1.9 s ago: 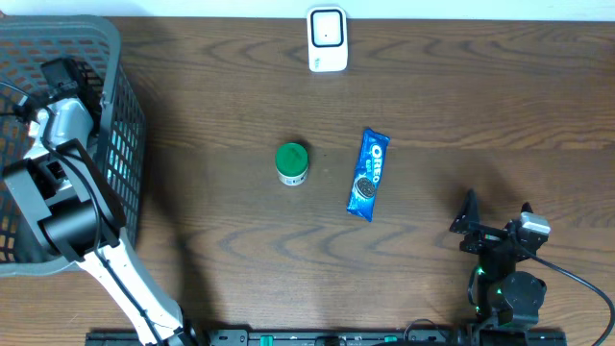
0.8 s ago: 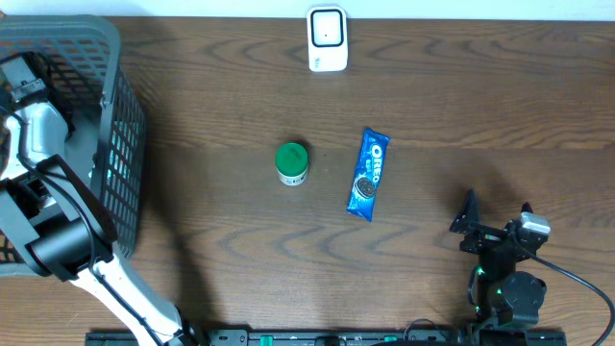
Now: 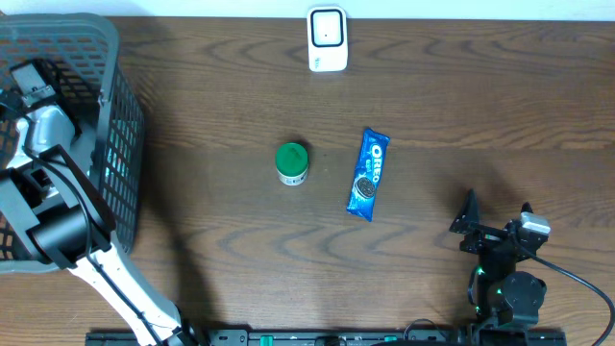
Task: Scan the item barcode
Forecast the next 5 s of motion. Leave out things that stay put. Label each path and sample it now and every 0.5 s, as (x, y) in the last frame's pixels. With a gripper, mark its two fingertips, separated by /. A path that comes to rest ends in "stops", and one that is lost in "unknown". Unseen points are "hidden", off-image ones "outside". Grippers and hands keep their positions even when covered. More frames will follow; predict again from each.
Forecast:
small orange packet: hidden hidden hidden (75, 109) (166, 118) (193, 126) (230, 131) (250, 145) (260, 154) stops
robot's left gripper: (39, 138)/(43, 131) (41, 140)/(43, 139) outside (62, 125)/(63, 122) (168, 126)/(170, 124) (169, 124)/(171, 122) (217, 120)/(219, 119) (243, 142)/(251, 139) (219, 123)/(254, 109) (234, 122)/(235, 121) (245, 155)/(246, 154)

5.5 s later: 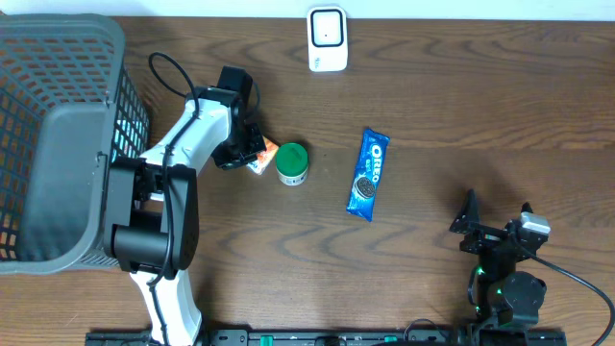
light teal wipes pack: hidden hidden hidden hidden hidden hidden hidden (51, 135) (72, 65) (286, 104) (345, 139)
robot's left gripper: (246, 161)/(247, 161) (177, 101)/(227, 81) outside/(30, 117) (20, 159)/(66, 125) (56, 160)/(100, 141) (92, 158)/(129, 147) (115, 148)/(117, 147) (37, 133)/(40, 130) (89, 75)/(92, 72) (295, 108)/(298, 107) (345, 142)/(348, 142)

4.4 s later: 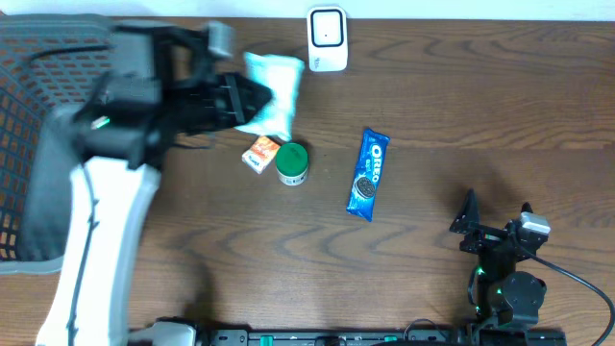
light teal wipes pack: (271, 96) (347, 135) (335, 157) (334, 159) (333, 162) (332, 164) (332, 164) (330, 167) (329, 169) stops
robot's left gripper: (274, 98)/(277, 97) (345, 136)/(348, 136) (326, 148)/(341, 151) (330, 126)/(333, 126) (329, 149)/(330, 150) (324, 162)/(326, 162) (326, 151)/(328, 151) (324, 174)/(326, 174) (327, 167)/(329, 167) (322, 188)/(324, 188) (305, 167)/(334, 175)

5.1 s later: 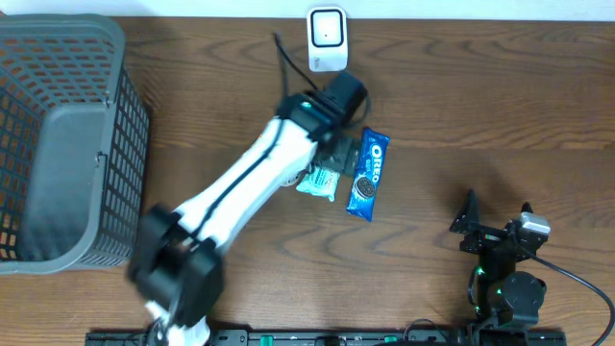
white jar with green lid: (284, 164) (284, 164) (284, 164) (284, 164) (286, 164) (286, 165) (284, 166) (257, 146) (271, 150) (285, 144) (294, 135)
robot's left gripper: (300, 148)/(345, 160) (243, 117)/(291, 111) (258, 134)/(304, 129) (260, 158)/(303, 154) (270, 169)/(304, 165) (268, 175)/(303, 171) (270, 177)/(297, 173) (241, 153)/(272, 146) (258, 161)/(289, 150) (275, 164)/(305, 147) (288, 155)/(309, 128)

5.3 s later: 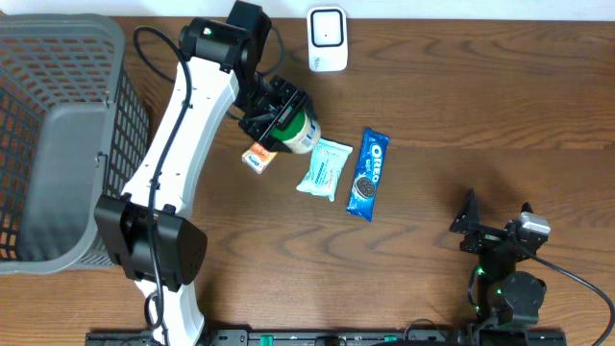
white jar with green lid: (296, 129) (339, 75) hidden hidden hidden hidden hidden hidden hidden (440, 182) (438, 184)
robot's left gripper: (291, 147)/(312, 120) (326, 75)/(355, 62) outside outside (306, 4)/(334, 1) (317, 22)/(345, 22) (392, 94)/(417, 103) (397, 134)/(421, 146) (413, 160)/(443, 181) (411, 94)/(458, 125) outside/(300, 12)
robot's right gripper: (473, 190)/(523, 202) (473, 190)/(523, 202) (473, 190)/(523, 202) (473, 190)/(523, 202) (473, 190)/(523, 202) (473, 190)/(523, 202) (473, 190)/(523, 202) (473, 190)/(523, 202) (470, 187)/(521, 196) (469, 207)/(524, 213) (452, 184)/(500, 187)

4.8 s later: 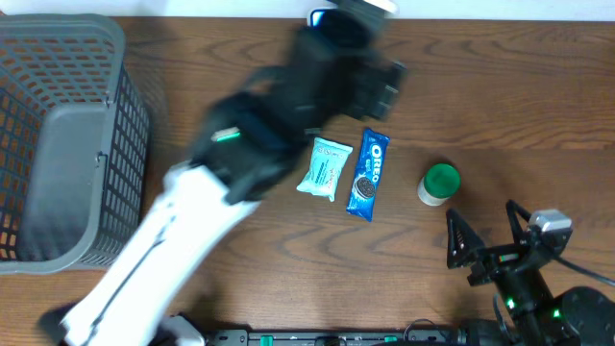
robot's left gripper: (321, 32)/(387, 56) outside outside/(106, 28) outside/(83, 63) outside/(64, 80) outside/(64, 80) outside/(68, 83) outside/(67, 84) outside/(64, 84) outside/(60, 83) outside
robot's right gripper: (451, 207)/(505, 200) (459, 155)/(504, 182) (443, 148)/(483, 181) (414, 152)/(453, 179) (414, 182)/(452, 207) (420, 183)/(454, 206) (464, 175)/(495, 199) (582, 187)/(603, 221) outside outside (601, 184)/outside

